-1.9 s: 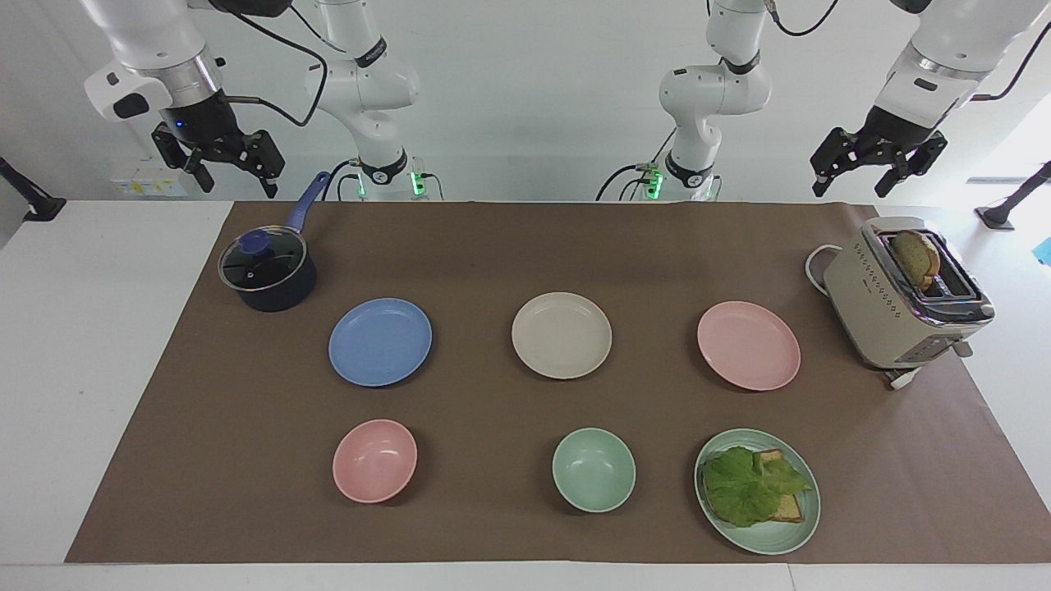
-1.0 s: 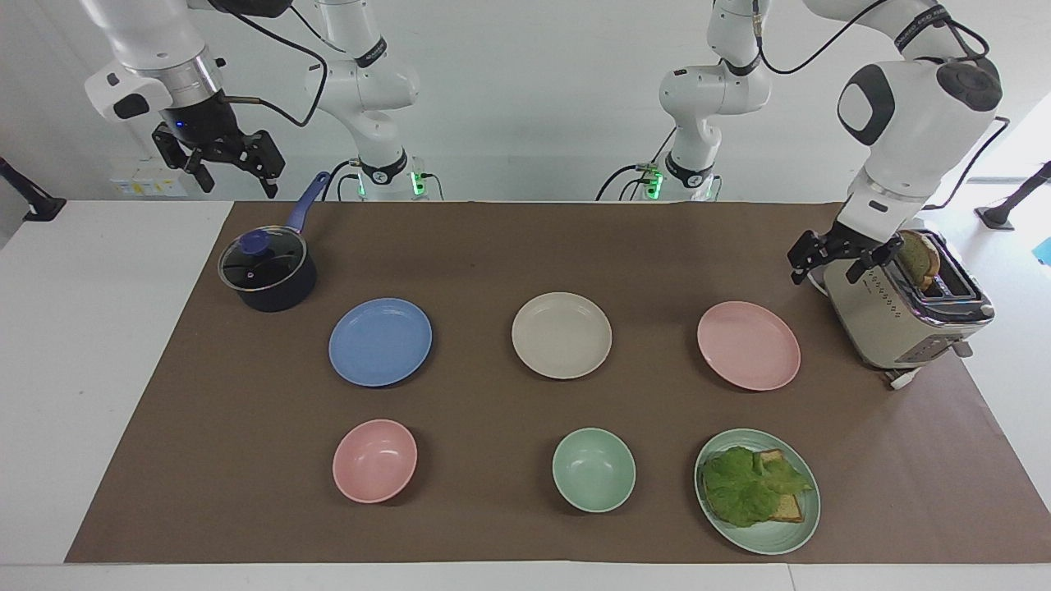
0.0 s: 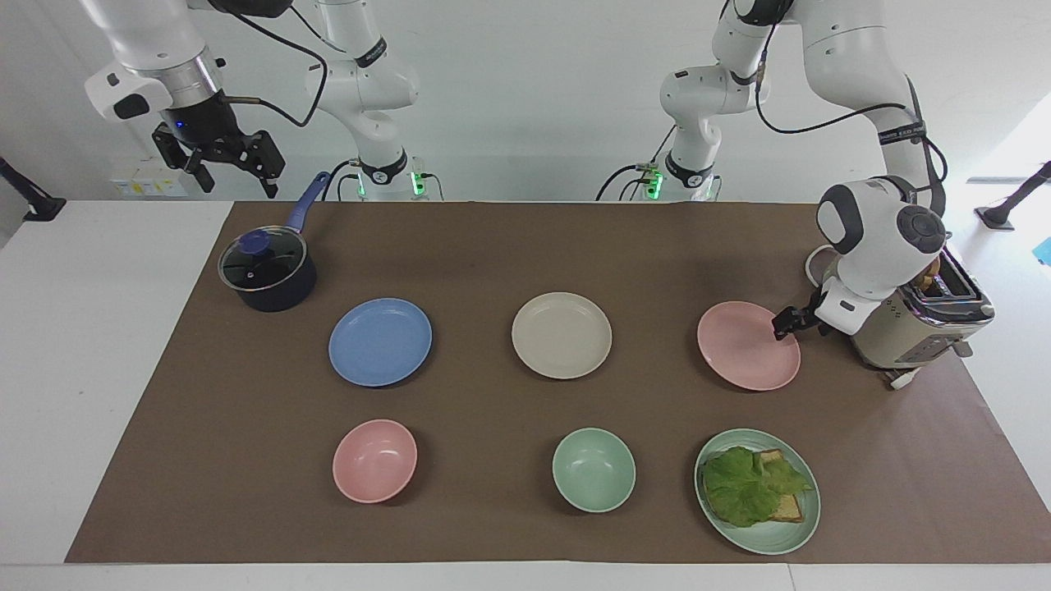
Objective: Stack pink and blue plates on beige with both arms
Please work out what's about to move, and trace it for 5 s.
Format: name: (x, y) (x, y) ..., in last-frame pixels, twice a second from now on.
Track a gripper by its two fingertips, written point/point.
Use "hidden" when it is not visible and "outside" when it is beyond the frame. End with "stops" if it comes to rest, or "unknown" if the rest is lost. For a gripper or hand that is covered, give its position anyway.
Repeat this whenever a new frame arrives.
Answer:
pink plate: (749, 345) (749, 345) (744, 341) (741, 323) (690, 313) (596, 313) (568, 321) (568, 336) stops
robot's left gripper: (782, 338)/(824, 333) (778, 336)/(806, 331) (786, 331)/(789, 331) (791, 311)/(793, 310) (744, 301)/(745, 301) (644, 301)/(646, 301) (609, 304)/(611, 304) (612, 320)/(614, 320) (606, 321)/(620, 318) (610, 325)/(649, 317) (718, 306)/(766, 301)

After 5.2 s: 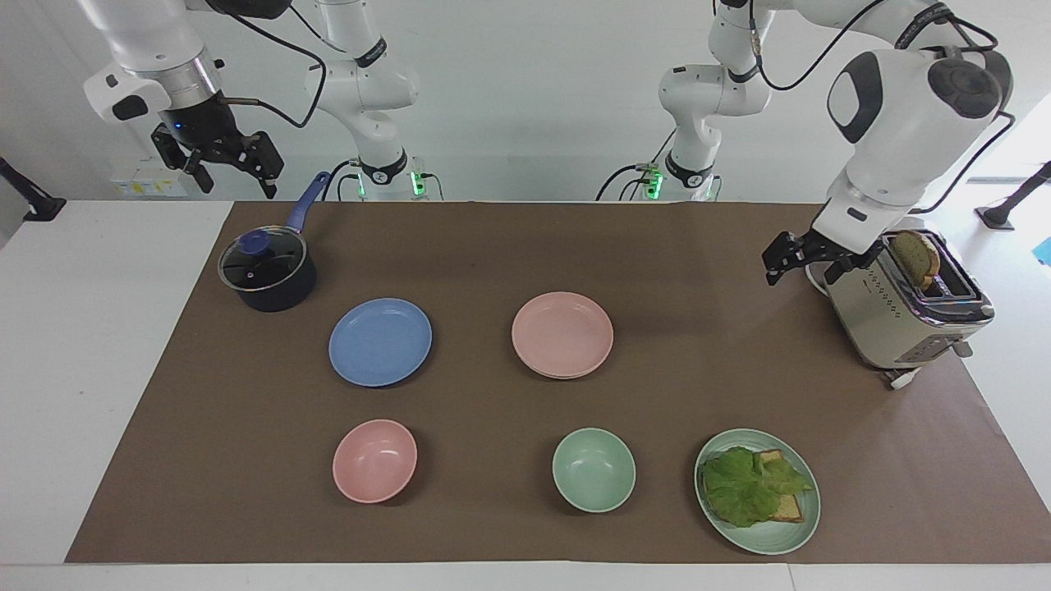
blue plate: (379, 341) (379, 341) (379, 341) (379, 341) (379, 341) (379, 341) (378, 342) (370, 324) (395, 307) (458, 308) (533, 314)
robot's left gripper: (773, 282)/(827, 280) (800, 234)/(858, 234) stops
robot's right gripper: (210, 188)/(270, 194) (211, 188)/(270, 193) (200, 216)/(256, 223) (267, 316)/(317, 318) (289, 338)/(337, 337) (305, 341)/(349, 340) (324, 344)/(337, 344) (315, 323)/(317, 323) (327, 301)/(330, 300) (399, 308)/(401, 307) (479, 314)/(481, 314)

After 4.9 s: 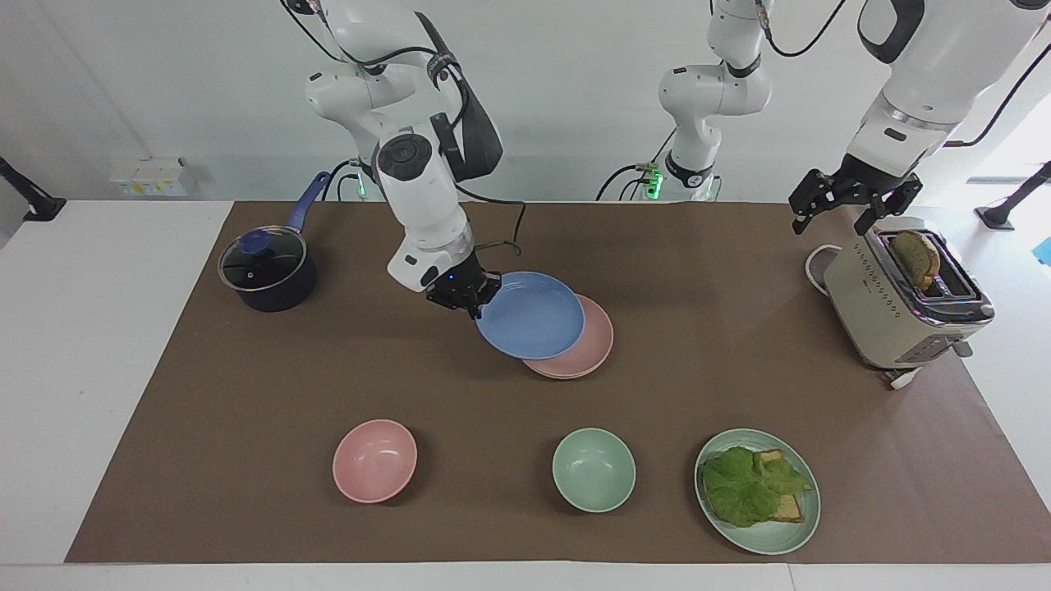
blue plate: (530, 315) (550, 306) (553, 314) (563, 321) (564, 326) stops
robot's right gripper: (473, 316)/(475, 315) (496, 309)/(498, 309) (501, 318)/(504, 317) (514, 323)/(516, 323) (510, 326)/(527, 323) (472, 320)/(519, 311) (386, 293)/(437, 286) (280, 248)/(331, 251) (223, 208)/(276, 216) (221, 205)/(276, 211) (224, 201)/(282, 204)

